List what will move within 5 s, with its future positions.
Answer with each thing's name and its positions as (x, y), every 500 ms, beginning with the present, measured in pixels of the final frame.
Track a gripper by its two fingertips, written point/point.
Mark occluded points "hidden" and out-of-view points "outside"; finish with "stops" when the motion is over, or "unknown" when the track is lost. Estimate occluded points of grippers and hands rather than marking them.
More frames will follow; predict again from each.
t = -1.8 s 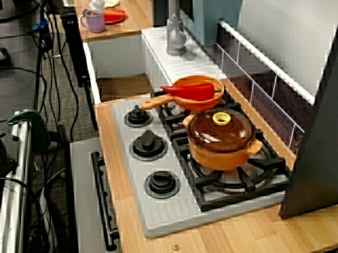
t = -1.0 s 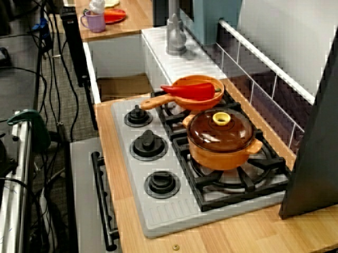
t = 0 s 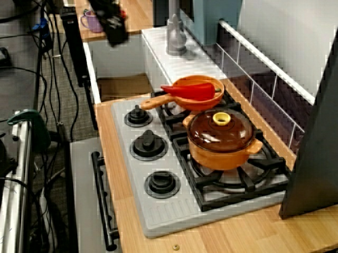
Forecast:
black robot gripper: (119, 44)/(108, 32) (179, 56)/(164, 43) (215, 68)/(197, 53) (213, 80)/(196, 64) (211, 92)/(195, 74) (219, 105)/(204, 86) (227, 120)/(215, 100) (230, 127)/(219, 106) (228, 130)/(218, 110) (226, 131)/(218, 114) (224, 127)/(219, 115)

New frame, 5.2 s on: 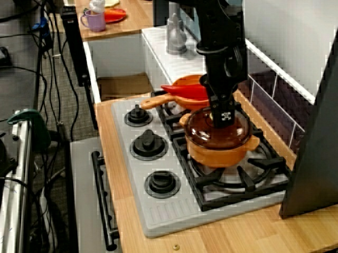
glass lid with yellow knob: (218, 128) (206, 110) (180, 93) (148, 97) (135, 110) (142, 119) (152, 127) (155, 133) (158, 137) (157, 136) (142, 148)
black robot gripper: (224, 125)/(220, 116) (212, 106)/(207, 97) (184, 87)/(179, 79) (151, 93)/(146, 85) (137, 110)/(133, 101) (146, 121)/(141, 112) (158, 127)/(153, 118) (160, 133)/(155, 124) (163, 137)/(158, 127) (162, 137)/(156, 125) (165, 136)/(157, 114)

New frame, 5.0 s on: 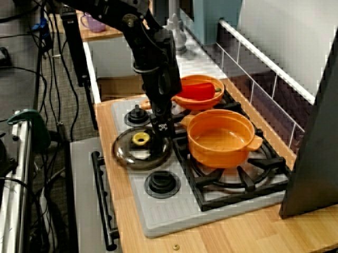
glass lid with yellow knob: (142, 148) (131, 148) stops
black robot gripper: (165, 136)/(157, 114) (166, 134)/(158, 112) (165, 130)/(157, 109) (171, 99)/(161, 80) (191, 85)/(178, 68) (202, 81)/(189, 65) (204, 85)/(191, 69) (202, 91)/(189, 75) (201, 95)/(189, 78) (202, 99)/(188, 81) (202, 103)/(188, 84)

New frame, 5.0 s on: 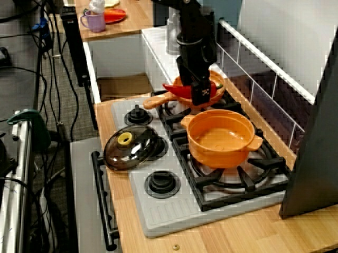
black robot gripper: (202, 103)/(188, 84) (202, 96)/(189, 79) (203, 90)/(190, 74) (206, 88)/(192, 72) (208, 94)/(194, 78) (207, 95)/(196, 81) (206, 93)/(198, 82) (200, 94)/(192, 83) (200, 90)/(194, 82) (200, 80)/(189, 68) (199, 80)/(187, 66)

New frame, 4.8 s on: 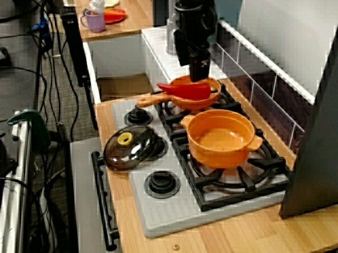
red chili pepper: (189, 92) (189, 92) (189, 92) (189, 92) (190, 92) (189, 90) (188, 85) (188, 69) (184, 70) (188, 89) (195, 104)
black robot gripper: (200, 80)/(186, 65) (199, 80)/(188, 68) (201, 85)/(188, 71) (203, 93)/(189, 77) (203, 99)/(190, 84) (201, 100)/(191, 85) (200, 97)/(191, 81) (200, 81)/(190, 66) (196, 82)/(185, 66) (200, 101)/(190, 85) (206, 115)/(196, 98)

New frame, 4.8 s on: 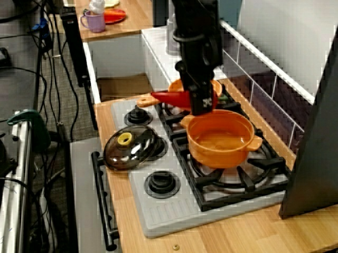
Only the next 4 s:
red chili pepper: (191, 100) (202, 110) (213, 120) (222, 128) stops
black robot gripper: (203, 113)/(193, 96) (211, 119)/(200, 101) (220, 124)/(206, 105) (219, 125)/(203, 105) (180, 108)/(167, 89) (141, 91)/(130, 74) (102, 75)/(93, 59) (88, 94)/(82, 76) (91, 119)/(87, 99)

